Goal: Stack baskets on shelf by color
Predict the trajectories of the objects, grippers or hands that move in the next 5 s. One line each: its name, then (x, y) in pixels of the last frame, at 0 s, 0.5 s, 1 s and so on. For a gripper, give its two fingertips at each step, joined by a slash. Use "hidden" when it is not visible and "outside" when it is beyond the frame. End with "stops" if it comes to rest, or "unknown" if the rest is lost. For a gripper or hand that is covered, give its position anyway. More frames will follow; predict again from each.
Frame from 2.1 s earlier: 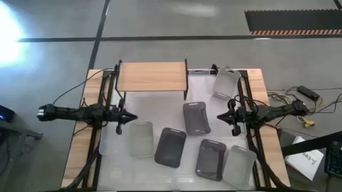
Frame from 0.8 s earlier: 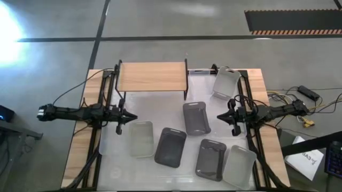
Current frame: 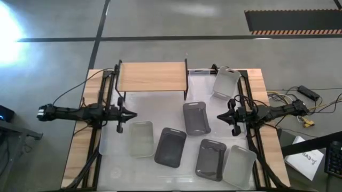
light gray plastic basket: (142, 139) (142, 139) (142, 139) (142, 139) (142, 139) (142, 139) (141, 139) (137, 137) (145, 123) (170, 75) (173, 73)
robot's left gripper: (138, 115)/(138, 116) (119, 99)/(119, 99) (145, 110)/(145, 110) (161, 125)/(161, 126) (156, 129)/(156, 133) (142, 148)/(143, 156) (145, 152)/(146, 158) (142, 153)/(142, 153) (152, 139)/(152, 139) (172, 92)/(172, 92) (177, 88)/(177, 88)

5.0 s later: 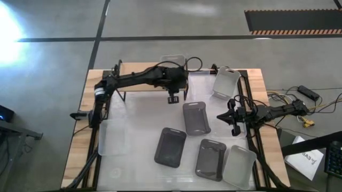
robot's left gripper: (177, 88)/(177, 88) (178, 84)/(178, 87) (178, 80)/(178, 87) (175, 81)/(175, 86) (175, 86)/(175, 86) (175, 85)/(175, 86) (176, 82)/(175, 87) (172, 77)/(172, 84) (160, 103)/(160, 110) (142, 135)/(142, 142) (116, 145)/(117, 151)

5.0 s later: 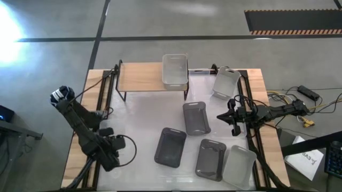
clear plastic basket: (112, 138) (112, 138) (112, 140) (112, 140) (113, 140) (114, 138) (114, 139) (114, 139) (114, 139) (117, 138) (127, 130)
robot's left gripper: (116, 145)/(117, 151) (110, 146)/(111, 152) (112, 148)/(112, 154) (113, 151)/(114, 157) (114, 152)/(115, 158) (113, 155)/(114, 161) (116, 157)/(117, 163) (118, 155)/(119, 161) (111, 155)/(112, 159) (118, 165)/(118, 165) (136, 158)/(136, 158)

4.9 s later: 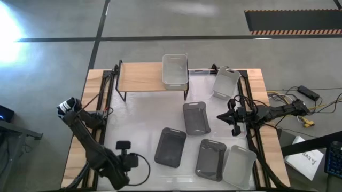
clear plastic basket: (123, 135) (142, 108) (137, 80) (131, 74) (129, 74) stops
robot's left gripper: (133, 162)/(133, 163) (142, 123)/(142, 123) (138, 92)/(138, 92) (130, 88)/(130, 88) (124, 89)/(124, 89) (124, 82)/(125, 86) (124, 80)/(125, 83) (123, 77)/(124, 82) (131, 87)/(133, 94) (159, 138)/(158, 146) (174, 174)/(172, 182)

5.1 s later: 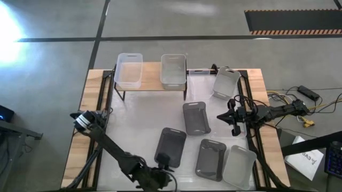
black plastic basket: (170, 147) (170, 147) (168, 147) (160, 142) (149, 131) (139, 121) (138, 118) stops
robot's left gripper: (174, 171)/(172, 179) (169, 163)/(168, 170) (168, 167)/(168, 167) (159, 154)/(159, 154) (146, 142)/(146, 142) (140, 137)/(140, 137) (139, 134)/(139, 135) (145, 135)/(146, 141) (169, 158)/(169, 165) (173, 164)/(173, 171) (171, 167)/(169, 174)
robot's right gripper: (217, 118)/(217, 118) (217, 118)/(217, 118) (217, 118)/(217, 118) (217, 118)/(217, 118) (217, 118)/(217, 118) (217, 118)/(217, 118) (217, 118)/(217, 118) (217, 118)/(217, 118) (217, 116)/(217, 116) (225, 121)/(225, 121) (213, 160)/(213, 160)

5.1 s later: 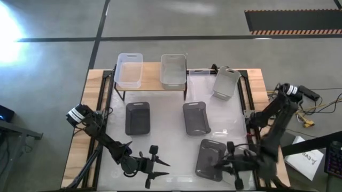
light gray plastic basket: (239, 167) (239, 167) (239, 167) (238, 166) (222, 153) (188, 108) (173, 66) (174, 64) (175, 63) (174, 66) (174, 69)
robot's left gripper: (170, 167)/(169, 174) (170, 167)/(169, 173) (170, 167)/(169, 173) (170, 167)/(169, 173) (170, 167)/(169, 173) (170, 163)/(170, 170) (170, 160)/(170, 166) stops
robot's right gripper: (214, 168)/(214, 168) (229, 183)/(229, 183) (231, 187)/(232, 182) (233, 187)/(233, 187) (226, 184)/(226, 184) (184, 123)/(184, 123) (176, 73)/(176, 73) (176, 77)/(176, 77) (177, 76)/(177, 76) (176, 78)/(176, 75) (180, 86)/(179, 82)

